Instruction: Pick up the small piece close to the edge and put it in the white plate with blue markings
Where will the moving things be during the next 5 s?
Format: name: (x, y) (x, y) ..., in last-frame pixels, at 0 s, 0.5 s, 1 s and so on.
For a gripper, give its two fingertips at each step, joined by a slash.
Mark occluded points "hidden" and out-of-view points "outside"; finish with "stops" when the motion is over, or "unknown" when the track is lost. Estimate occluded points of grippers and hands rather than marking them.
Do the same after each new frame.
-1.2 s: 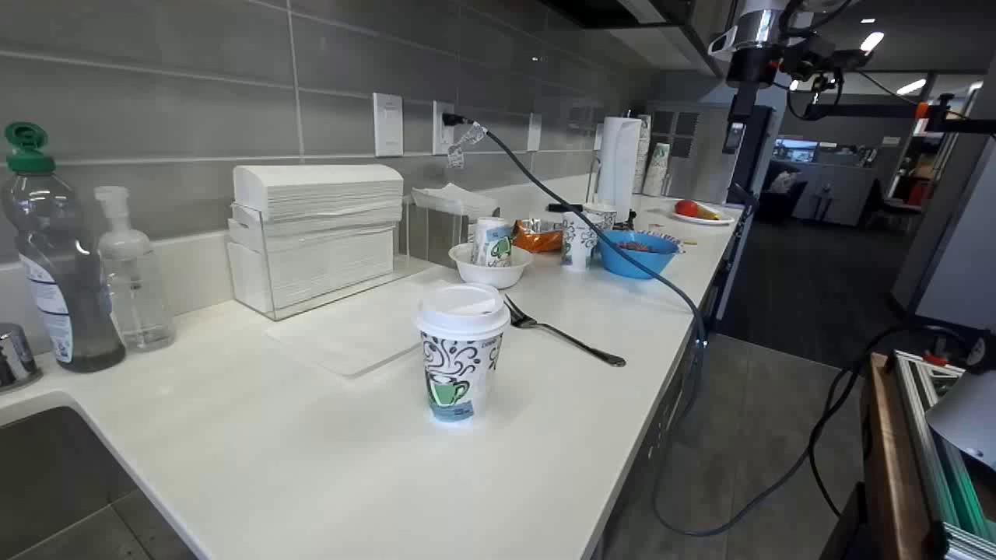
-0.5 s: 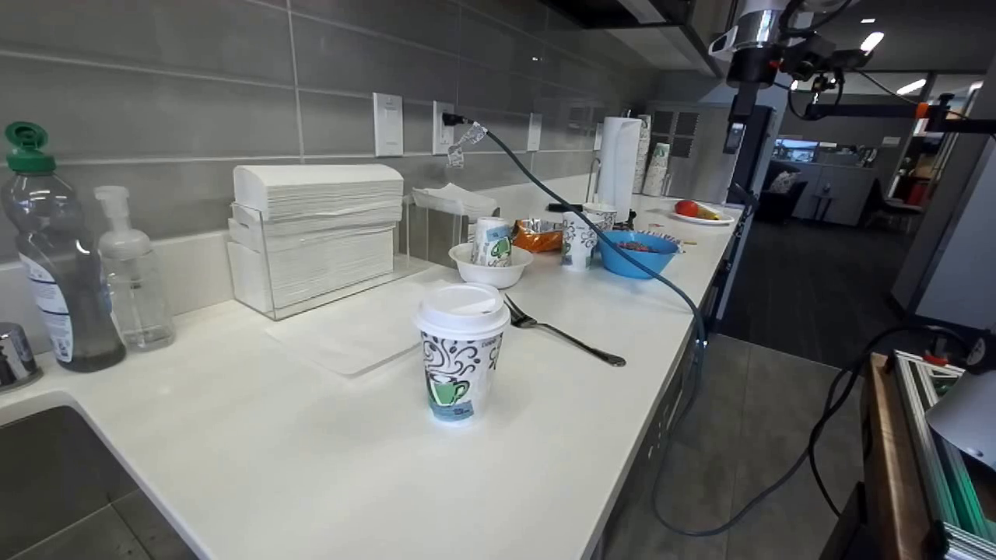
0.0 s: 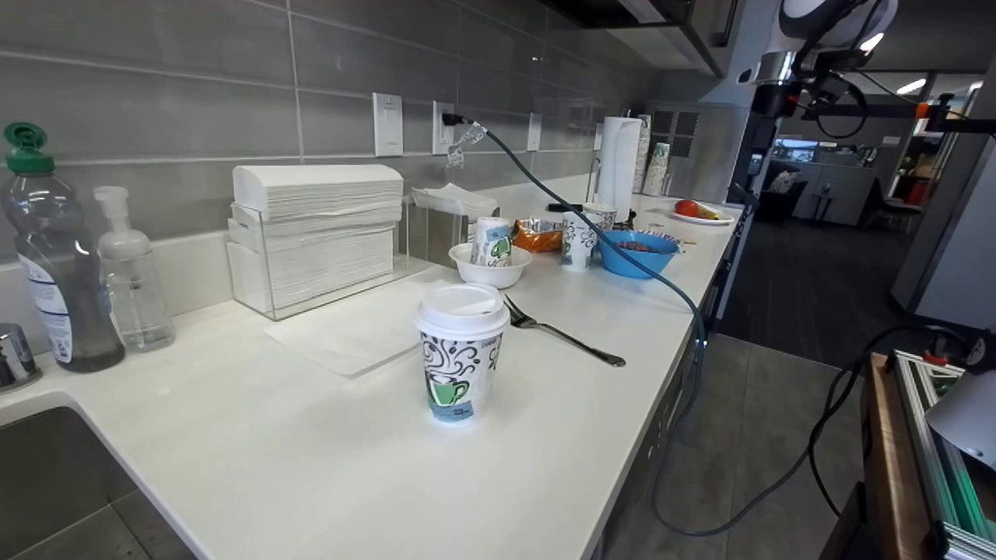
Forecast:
gripper: (754, 175)/(753, 176) (747, 181)/(746, 186) (740, 196)/(737, 200) (743, 217)/(737, 222) (735, 234)/(728, 242) (718, 243)/(712, 251) (718, 249)/(712, 257) (719, 252)/(714, 260) (713, 257)/(711, 263) stops

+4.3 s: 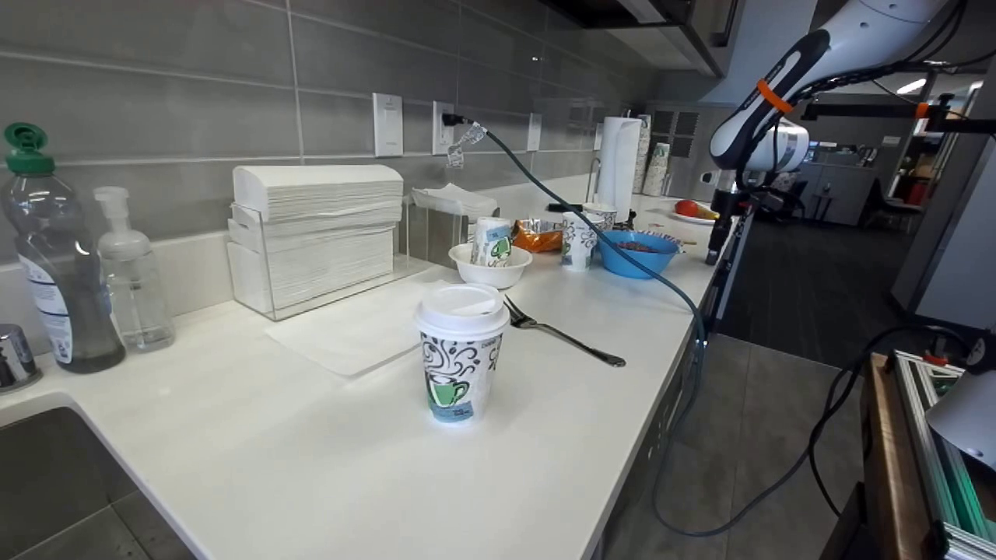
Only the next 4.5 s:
small snack piece: (711, 261) (711, 261) (711, 261) (711, 261) (705, 242) (689, 216) (672, 208) (663, 208) (655, 229) (655, 229)
gripper: (713, 259)/(711, 264) (713, 259)/(711, 264) (714, 261)/(713, 264) (713, 263)/(713, 263) (707, 246)/(707, 246) (693, 213)/(693, 213) (671, 206)/(671, 206) (668, 206)/(665, 210) (677, 196)/(667, 202) (708, 175)/(691, 180)

